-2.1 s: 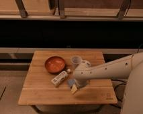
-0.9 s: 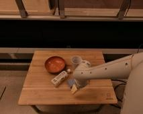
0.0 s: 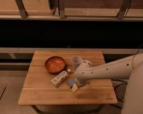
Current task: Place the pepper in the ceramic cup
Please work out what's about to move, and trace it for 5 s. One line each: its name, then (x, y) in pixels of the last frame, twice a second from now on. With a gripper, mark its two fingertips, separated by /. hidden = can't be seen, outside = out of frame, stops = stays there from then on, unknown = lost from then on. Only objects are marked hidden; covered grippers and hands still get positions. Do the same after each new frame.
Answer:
robot's right gripper: (73, 91)/(85, 82) (78, 85)/(86, 74) (85, 78)/(94, 69) (80, 82)/(92, 77) (77, 79)/(89, 73) (80, 78)/(93, 73) (84, 76)/(98, 72) (84, 76)/(98, 72) (84, 75)/(98, 73) (80, 76)/(94, 73) (80, 80)/(92, 78)

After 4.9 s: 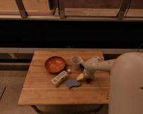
red chili pepper: (87, 77) (88, 76) (88, 76) (88, 75) (92, 67) hidden hidden (76, 50) (75, 54) (75, 54) (75, 53)
blue sponge: (73, 84) (73, 86) (73, 88) (72, 90) (73, 94) (73, 96) stops
robot's right gripper: (79, 80)/(92, 78) (84, 78)/(94, 77) (87, 75)/(89, 75) (87, 72)/(87, 72) (89, 67)/(90, 67) (92, 55)/(93, 55) (85, 50)/(86, 50) (76, 47)/(77, 47) (73, 53)/(73, 52) (74, 53)/(75, 53) (74, 52)/(74, 51)

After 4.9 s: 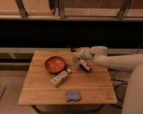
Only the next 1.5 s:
red chili pepper: (75, 53) (75, 53) (75, 53) (76, 60)
robot's right gripper: (74, 52)/(74, 52) (73, 52)/(75, 51) (70, 55)/(77, 48) (69, 56)/(79, 47)

